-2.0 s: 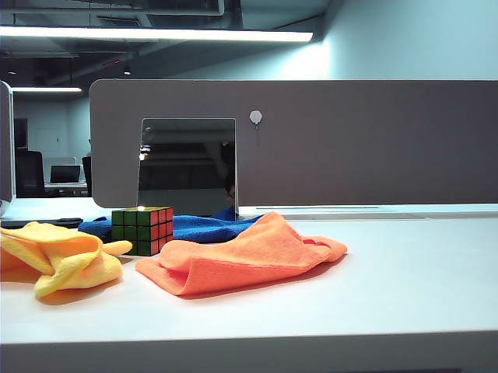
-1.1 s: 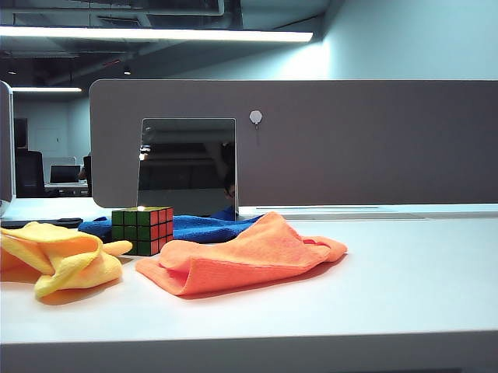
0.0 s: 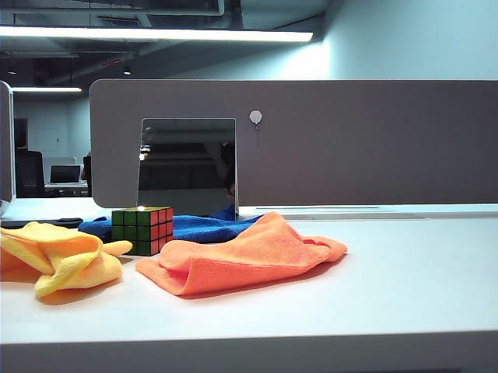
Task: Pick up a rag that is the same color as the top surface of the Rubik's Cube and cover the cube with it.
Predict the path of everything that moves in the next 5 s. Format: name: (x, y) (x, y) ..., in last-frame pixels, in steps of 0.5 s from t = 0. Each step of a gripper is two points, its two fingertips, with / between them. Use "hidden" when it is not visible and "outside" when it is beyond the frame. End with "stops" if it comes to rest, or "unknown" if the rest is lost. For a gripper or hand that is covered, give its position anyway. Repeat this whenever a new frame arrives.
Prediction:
yellow rag: (59, 259) (59, 259) (59, 259) (59, 259) (59, 259) (59, 259) (59, 259) (59, 259) (58, 258) (52, 256) (115, 156)
robot's left gripper: outside outside outside outside outside outside outside outside/(28, 228) outside/(41, 219) (0, 255)/(35, 239) (55, 172)/(56, 172)
robot's right gripper: outside outside outside outside outside (369, 8)/(369, 8) (302, 39)/(302, 39) (301, 44)/(301, 44) stops

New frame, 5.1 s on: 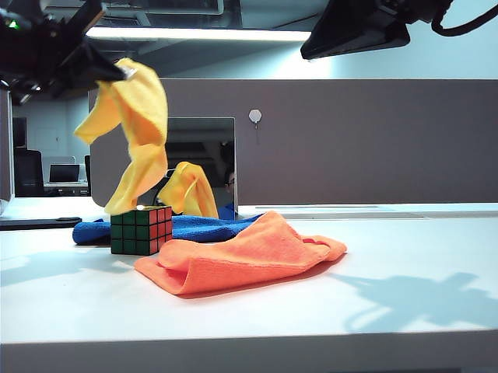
yellow rag: (133, 128) (184, 111) (148, 178) (133, 218) (134, 220) (130, 220) (127, 228) stops
robot's left gripper: (113, 91)/(114, 91) (169, 59)/(170, 58) (139, 178)/(139, 178) (77, 253)/(130, 237) (102, 227)/(150, 204) (106, 173)/(150, 147) (98, 60)/(98, 60) outside outside outside outside
robot's right gripper: (303, 52)/(303, 52) (305, 54)/(305, 54) (306, 60)/(306, 60) (303, 72)/(303, 72) (303, 72)/(303, 72) (303, 72)/(303, 72) (320, 28)/(320, 28) outside outside outside outside

